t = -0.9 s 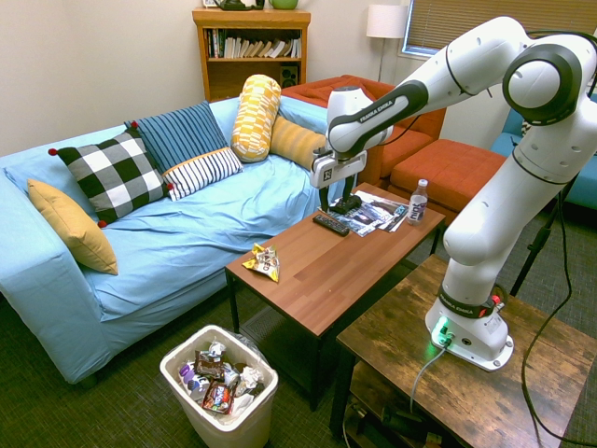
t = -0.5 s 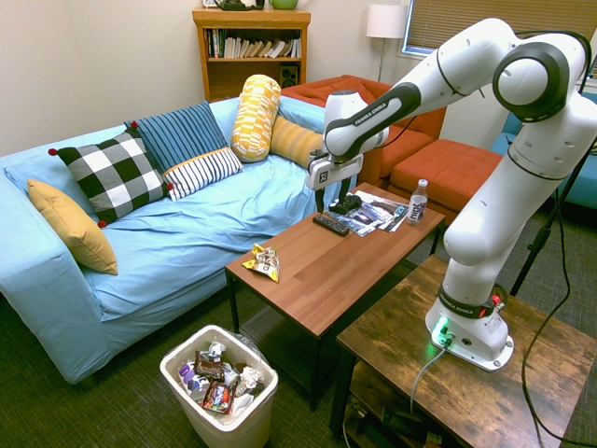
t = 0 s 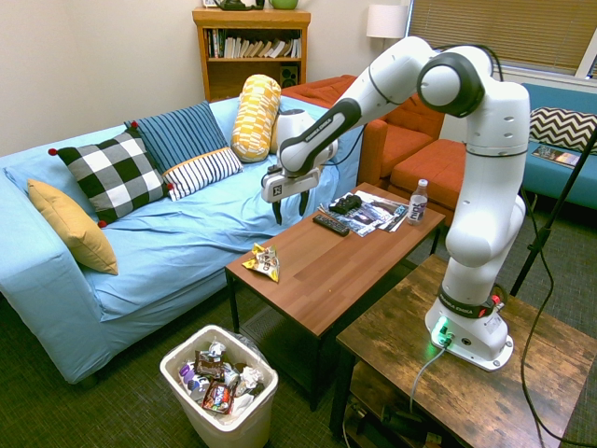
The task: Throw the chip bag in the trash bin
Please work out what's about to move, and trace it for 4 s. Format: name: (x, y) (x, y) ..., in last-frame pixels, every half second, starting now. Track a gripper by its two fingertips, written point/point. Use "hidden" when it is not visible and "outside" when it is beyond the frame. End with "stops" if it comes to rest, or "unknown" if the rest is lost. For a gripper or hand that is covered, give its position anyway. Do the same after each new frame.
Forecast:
yellow chip bag: (263, 262) (263, 262) (262, 263) (261, 263) (261, 261) (260, 259) (250, 260) (228, 305) (223, 340)
robot gripper: (279, 224)/(301, 216) (268, 247)/(289, 237) (267, 258)/(288, 248) (267, 262)/(286, 253) (269, 257)/(281, 252) (270, 252)/(276, 250) (261, 252)/(263, 251) (237, 294)/(239, 292) (229, 327)/(236, 322)

